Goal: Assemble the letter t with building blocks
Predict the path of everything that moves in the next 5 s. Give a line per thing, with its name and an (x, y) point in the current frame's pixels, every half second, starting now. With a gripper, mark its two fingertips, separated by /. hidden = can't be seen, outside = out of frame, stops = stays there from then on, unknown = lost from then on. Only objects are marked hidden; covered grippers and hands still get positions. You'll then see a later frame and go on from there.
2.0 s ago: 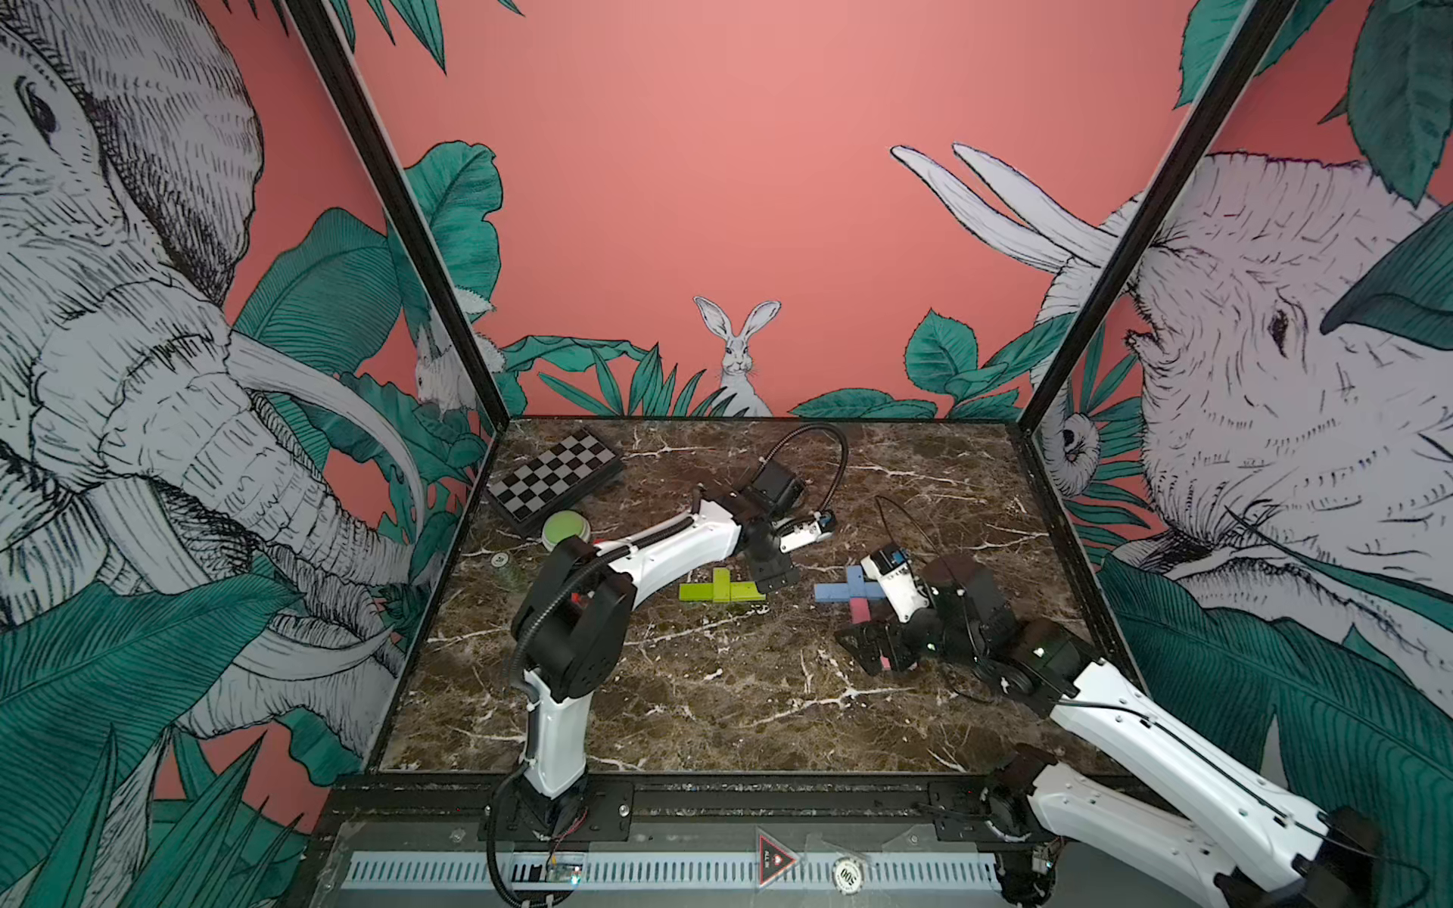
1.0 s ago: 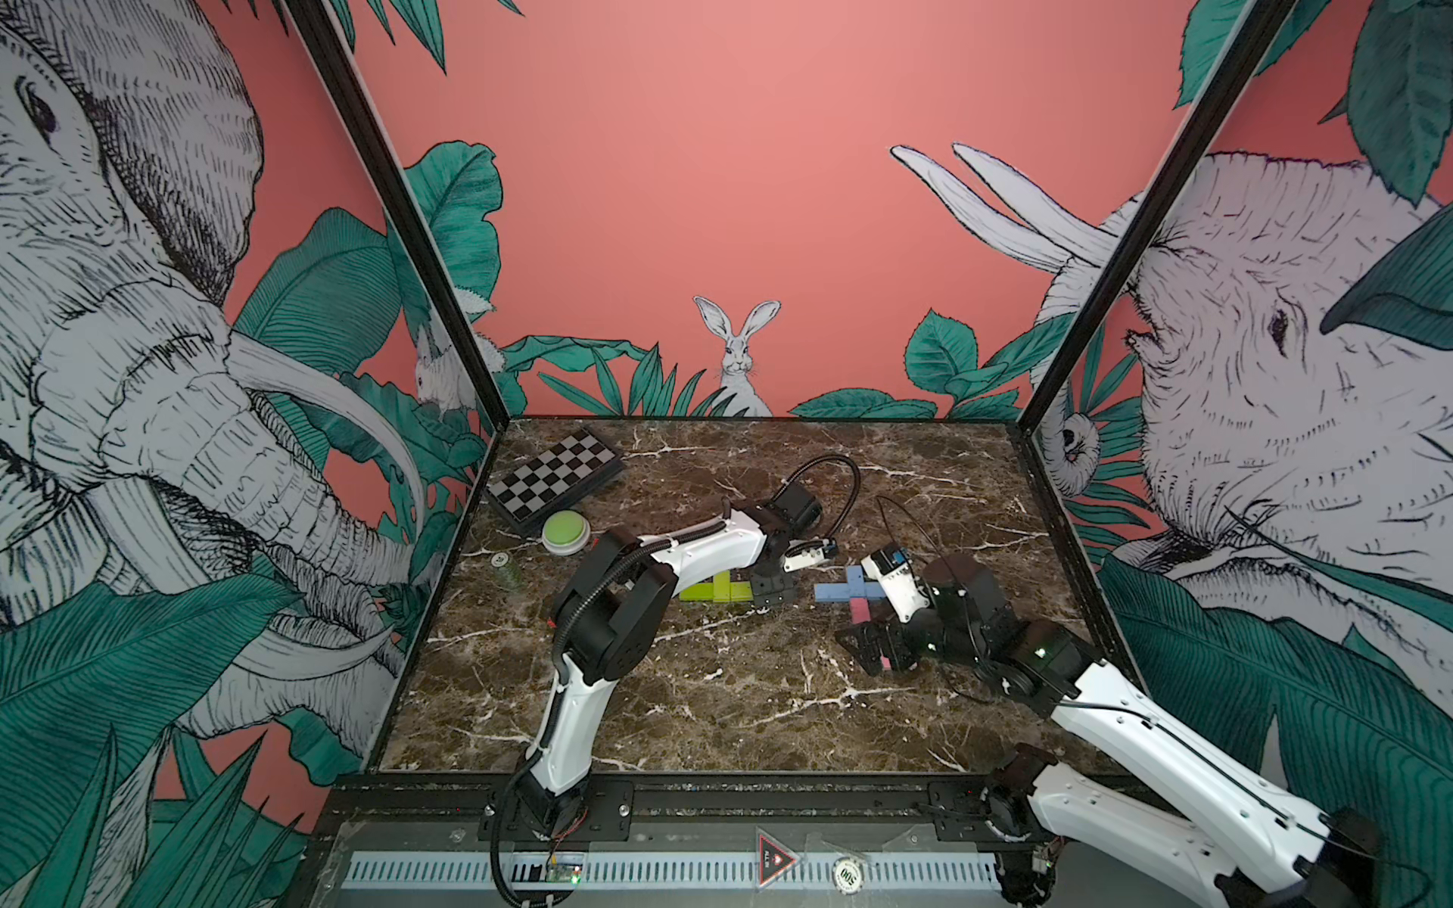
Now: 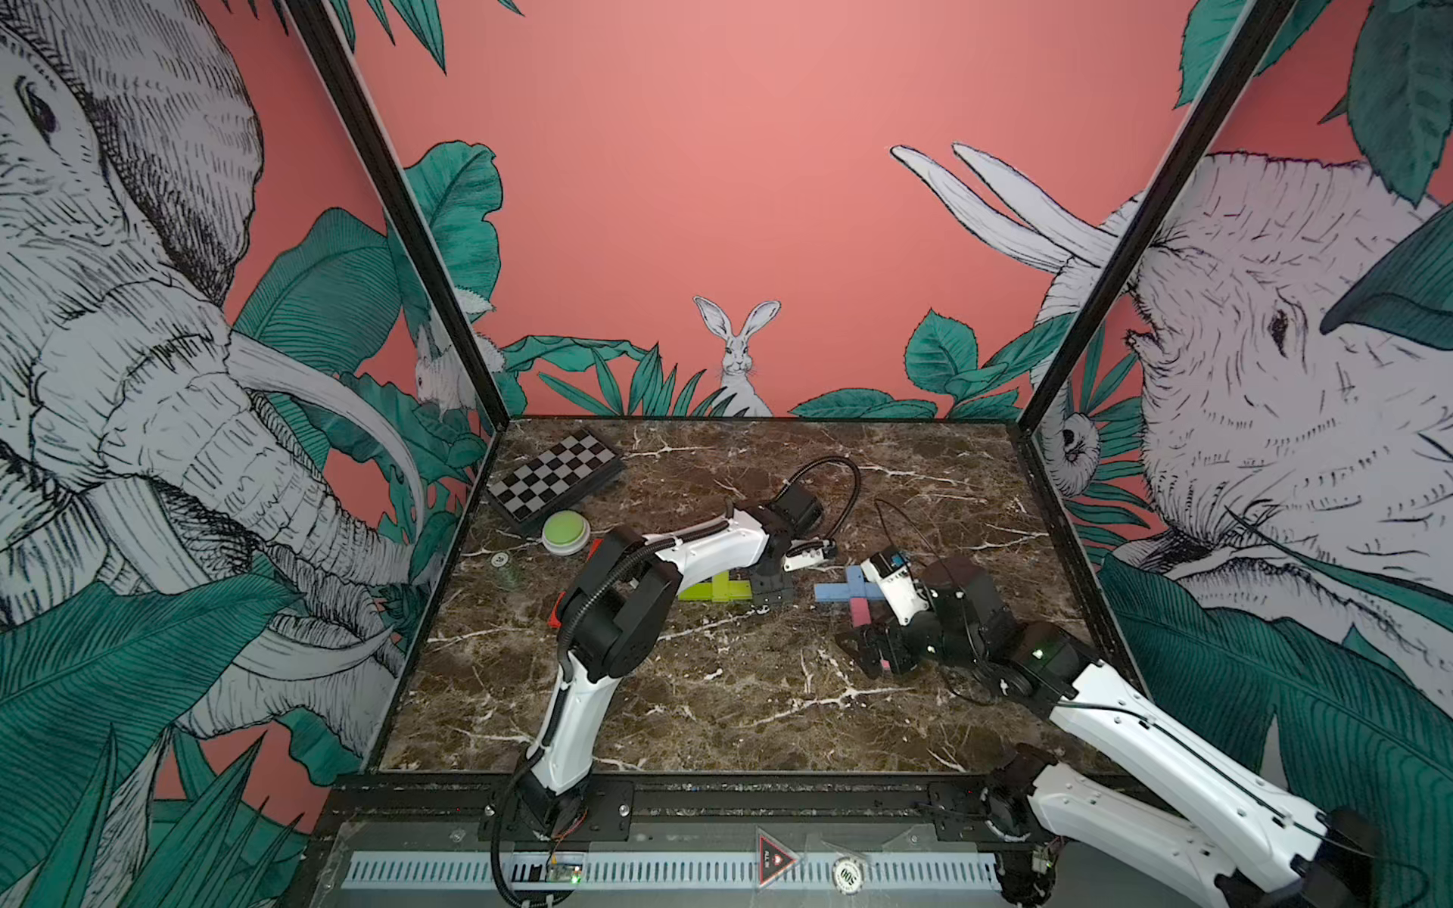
robot's left gripper: (763, 547)/(772, 593) (763, 511)/(782, 559) (625, 488)/(670, 512) (577, 547)/(620, 561) (574, 559)/(609, 566) (583, 566)/(610, 570) (585, 566)/(607, 569) (588, 566)/(603, 568) (594, 566)/(609, 566) (641, 583)/(657, 584) (688, 629)/(704, 630)

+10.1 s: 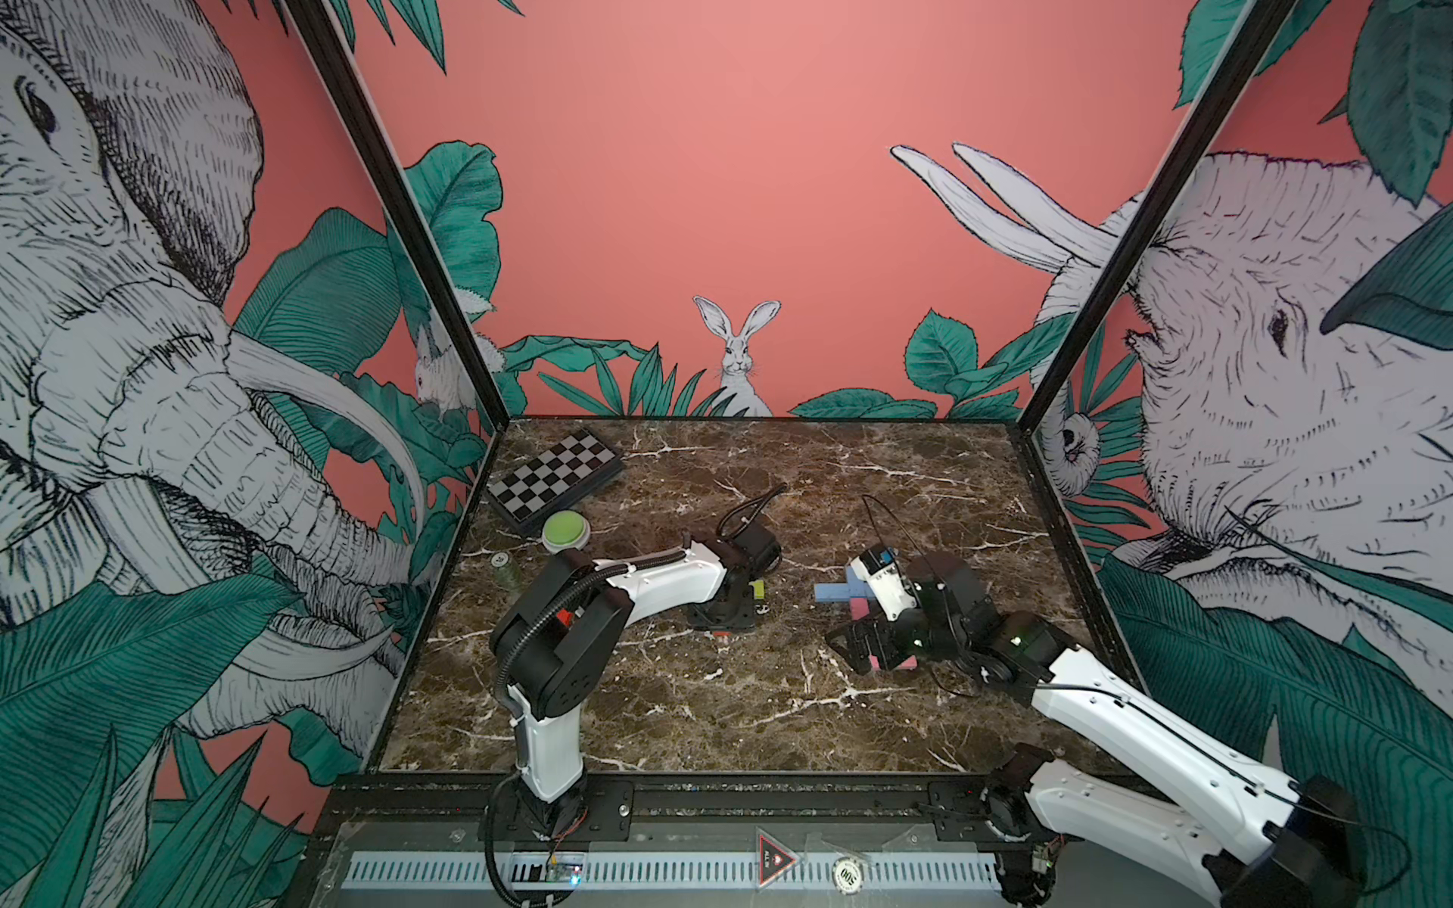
robot's left gripper: (709, 621)/(731, 621) (706, 618)/(728, 618) (708, 614)/(731, 615) (702, 589)/(732, 589) (635, 564)/(677, 561) (570, 624)/(614, 611) (581, 647)/(616, 632) (588, 644)/(619, 631) (588, 638)/(616, 628) stops

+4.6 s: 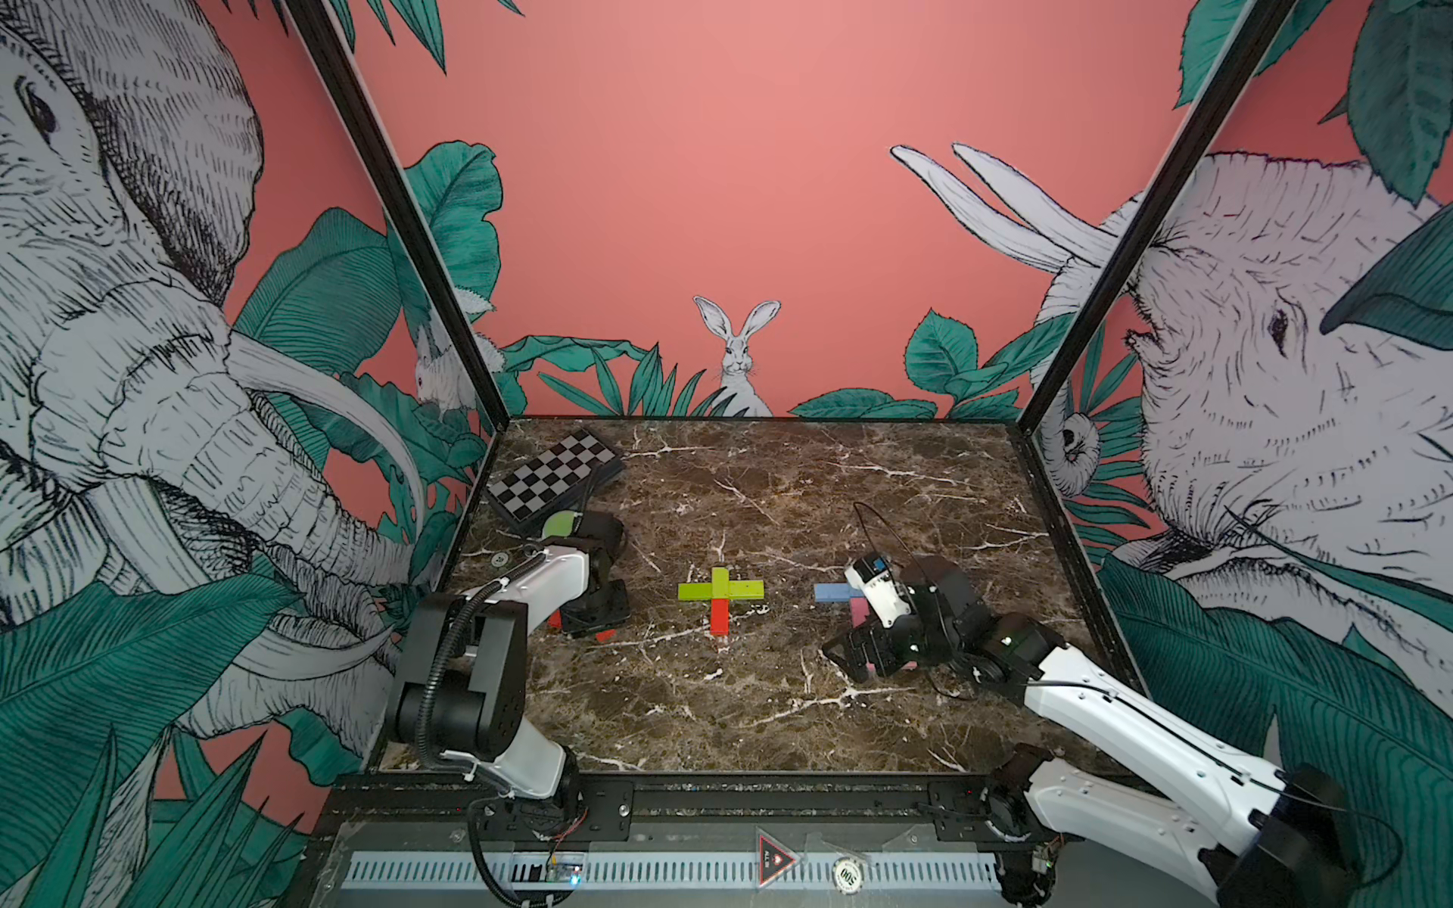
red block: (597, 629) hidden hidden hidden hidden hidden (715, 658) stops
robot's left gripper: (591, 631)/(613, 625) (596, 629)/(612, 625) (614, 622)/(631, 619) (645, 643)/(662, 642) (673, 667)/(690, 668) (700, 665)/(717, 667) (709, 660)/(726, 661) (709, 658)/(730, 660) (710, 651)/(732, 653) stops

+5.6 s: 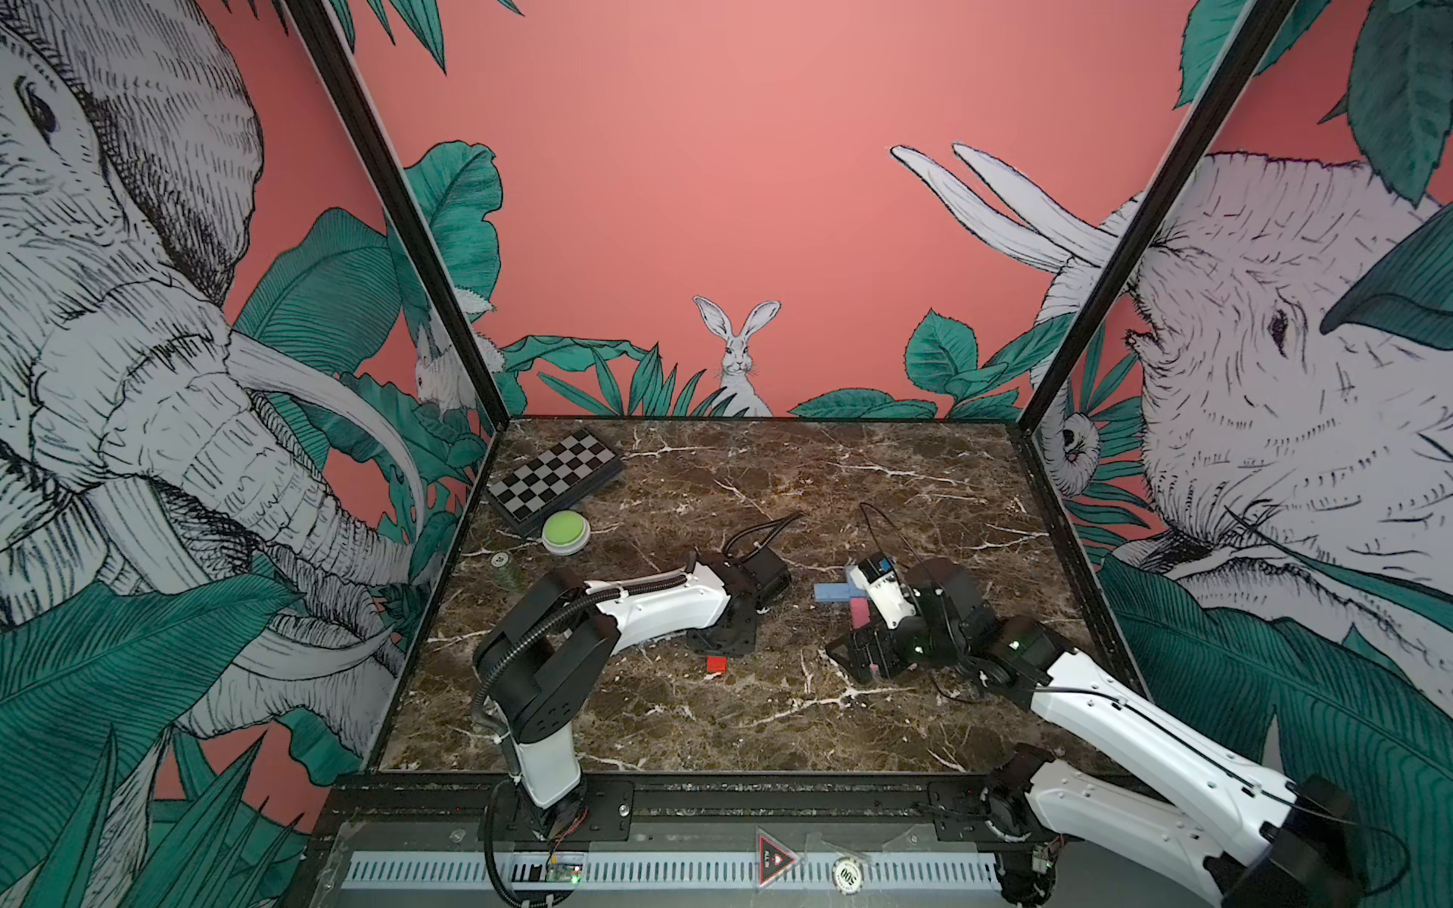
robot's left gripper: (709, 643)/(726, 644) (709, 643)/(726, 644) (710, 641)/(730, 642) (706, 643)/(730, 644) (705, 642)/(728, 643) (707, 641)/(729, 642) (707, 639)/(729, 641) (706, 628)/(736, 630) (663, 590)/(708, 588) (553, 612)/(600, 596) (550, 619)/(588, 613)

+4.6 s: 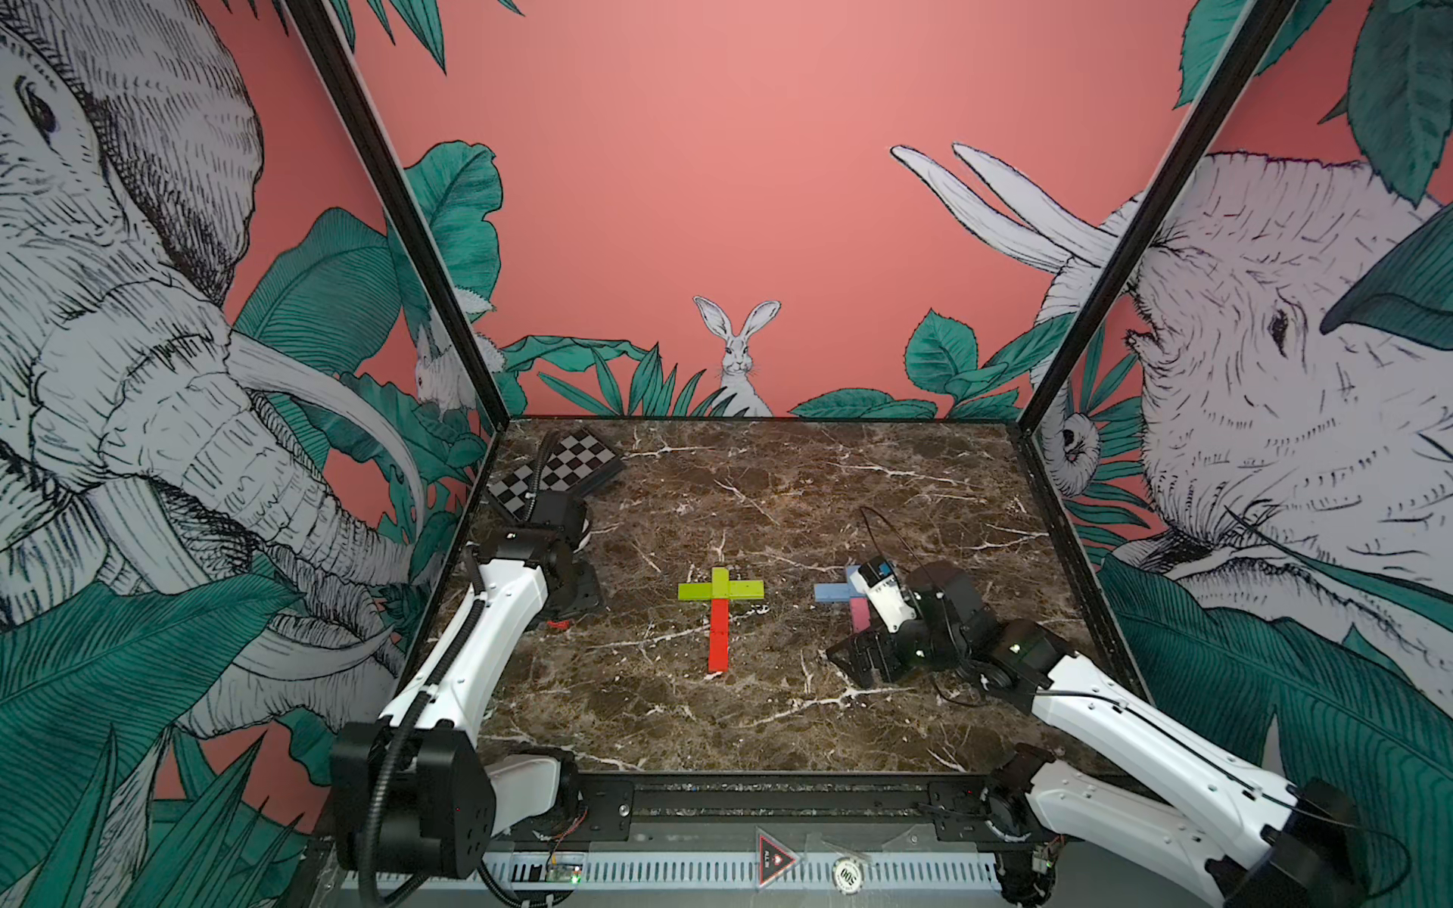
red block: (563, 611) (563, 611) (563, 611) (564, 609) (582, 592) (599, 575) (615, 558) hidden hidden hidden hidden
robot's left gripper: (543, 616)/(587, 602) (549, 615)/(584, 610) (554, 604)/(583, 602) (551, 608)/(578, 606) (556, 612)/(577, 611) (563, 607)/(579, 607) (617, 553)/(633, 558) (708, 564)/(717, 579) (758, 608)/(761, 625) (762, 628)/(763, 646) (761, 640)/(762, 658)

